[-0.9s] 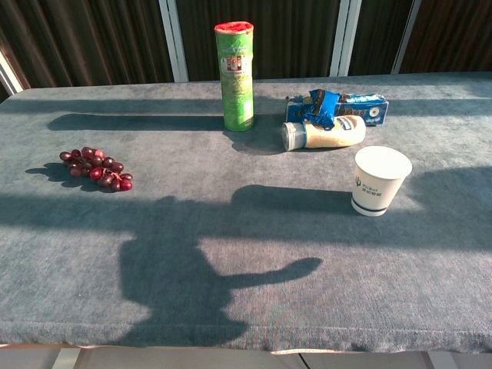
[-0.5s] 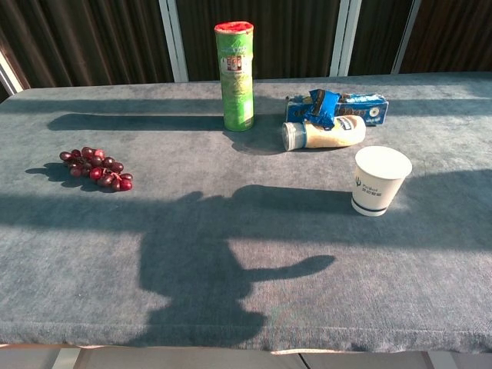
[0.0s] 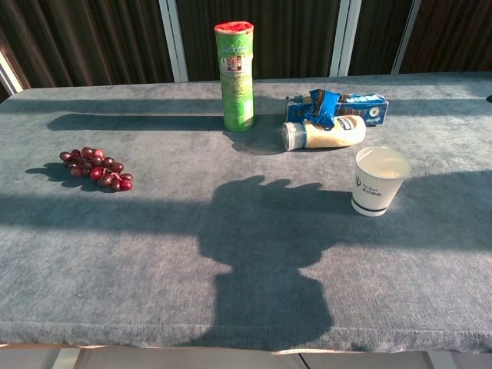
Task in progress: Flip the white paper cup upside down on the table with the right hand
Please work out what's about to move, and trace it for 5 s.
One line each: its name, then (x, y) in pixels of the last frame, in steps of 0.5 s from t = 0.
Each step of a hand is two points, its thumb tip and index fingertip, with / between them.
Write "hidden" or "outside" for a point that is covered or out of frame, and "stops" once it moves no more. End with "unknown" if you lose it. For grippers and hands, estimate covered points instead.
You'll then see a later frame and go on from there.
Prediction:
white paper cup: (379, 181) (379, 181) (379, 181) (382, 183) (384, 176) (396, 182) (391, 179) (384, 170) (377, 157) (375, 154) (368, 152)
five-fingered robot hand: outside (426, 198)/(415, 121) (392, 206)/(379, 142) (373, 209)/(376, 152) (378, 202)/(371, 149) (408, 205)/(379, 157) (412, 212)/(378, 146) (427, 200)/(395, 127) (429, 177)/(409, 124) (399, 171)/(388, 136) (390, 167)/(379, 135)

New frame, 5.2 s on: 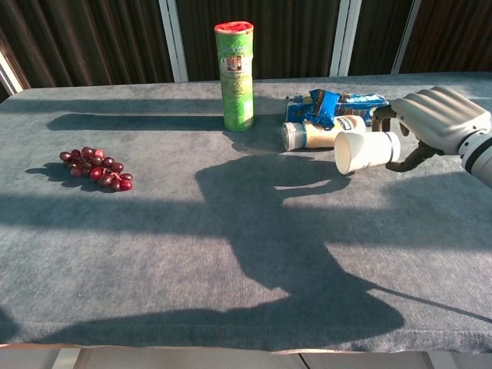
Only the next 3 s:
white paper cup: (366, 151) (361, 141) (364, 180) (363, 187) (358, 193) stops
five-fingered robot hand: (387, 165)/(376, 134) (379, 141)/(351, 116) (379, 169)/(347, 165) (383, 175)/(342, 167) (396, 177)/(327, 151) (411, 175)/(317, 128) outside

